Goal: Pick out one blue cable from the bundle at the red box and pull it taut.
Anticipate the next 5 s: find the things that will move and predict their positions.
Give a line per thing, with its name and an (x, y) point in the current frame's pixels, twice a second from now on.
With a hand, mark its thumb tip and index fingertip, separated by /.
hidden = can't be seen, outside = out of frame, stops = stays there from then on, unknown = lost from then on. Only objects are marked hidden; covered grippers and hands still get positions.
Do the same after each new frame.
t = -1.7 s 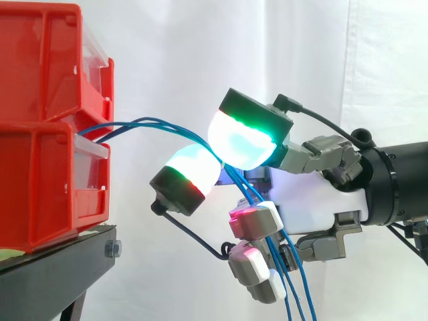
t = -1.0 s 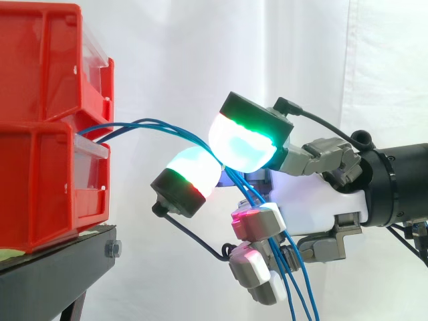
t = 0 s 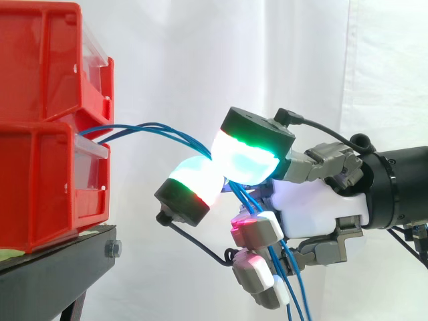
blue cable: (229, 175) (236, 175) (241, 174) (241, 173) (239, 177) (234, 184) (233, 186) (233, 177) (234, 178) (232, 180) (230, 182)
blue cable: (224, 170) (227, 169) (230, 169) (231, 169) (230, 172) (228, 181) (225, 183) (224, 172) (226, 174) (225, 177) (224, 180)
blue cable: (223, 172) (228, 172) (231, 171) (232, 170) (231, 173) (229, 182) (224, 183) (224, 174) (225, 175) (225, 179) (224, 182)
robot hand: (233, 176)/(210, 164) (240, 183)/(213, 168) (245, 188)/(217, 171) (242, 177)/(217, 177) (231, 163)/(212, 180) (222, 166)/(209, 177) (223, 171)/(207, 175) (225, 164)/(213, 168) (227, 167)/(209, 167) (230, 166)/(207, 176) (236, 182)/(206, 179)

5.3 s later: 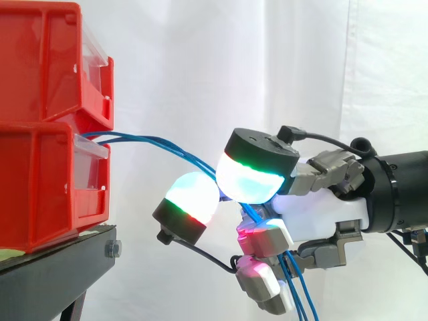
blue cable: (228, 185) (230, 185) (233, 185) (230, 181) (228, 181) (237, 185) (237, 172) (244, 168) (246, 165) (248, 163) (254, 163)
blue cable: (222, 182) (222, 180) (222, 178) (220, 174) (219, 174) (218, 174) (225, 166) (234, 165) (238, 164) stops
blue cable: (223, 184) (223, 182) (223, 180) (222, 177) (221, 178) (221, 177) (224, 168) (231, 165) (235, 166) stops
robot hand: (241, 195)/(205, 179) (234, 185)/(205, 176) (227, 175)/(205, 172) (226, 168)/(204, 169) (211, 160)/(204, 170) (212, 161)/(202, 168) (215, 154)/(207, 158) (217, 150)/(211, 155) (216, 148)/(209, 153) (219, 150)/(209, 151) (227, 156)/(212, 149)

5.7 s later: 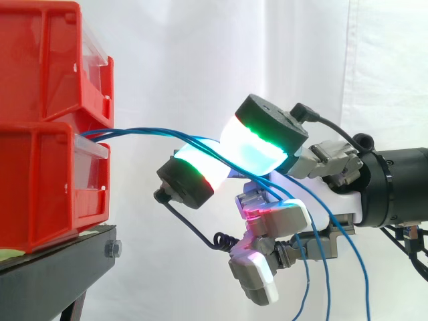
blue cable: (263, 162) (257, 160) (251, 157) (248, 161) (246, 165) (239, 173) (230, 177) (225, 175) (228, 171) (229, 171) (233, 186)
blue cable: (239, 170) (226, 178) (213, 185) (167, 195) (120, 204) (93, 210) (93, 210) (98, 210) stops
blue cable: (233, 168) (226, 176) (218, 183) (188, 194) (157, 204) (140, 211) (142, 211) (144, 211) (146, 211) (148, 211) (152, 211)
robot hand: (238, 165)/(217, 146) (248, 183)/(220, 144) (258, 201)/(223, 142) (237, 176)/(213, 143) (216, 150)/(204, 145) (205, 146)/(199, 150) (211, 155)/(199, 159) (215, 158)/(198, 158) (217, 155)/(200, 154) (219, 156)/(202, 154) (228, 175)/(211, 172)

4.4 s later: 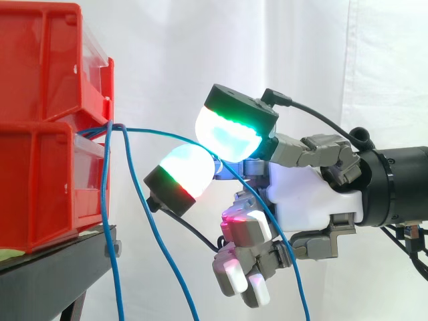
blue cable: (229, 169) (229, 181) (251, 208) (260, 166) (259, 148) (262, 143) (260, 120) stops
blue cable: (104, 209) (102, 210) (98, 210) (95, 210) (97, 213) (110, 217) stops
blue cable: (147, 211) (154, 210) (143, 213) (137, 213) (137, 216) (145, 219) (140, 217) stops
robot hand: (218, 153)/(201, 151) (223, 168)/(205, 165) (251, 201)/(237, 201) (269, 165)/(252, 163) (287, 156)/(272, 156) (297, 153)/(282, 154) (284, 129)/(269, 127) stops

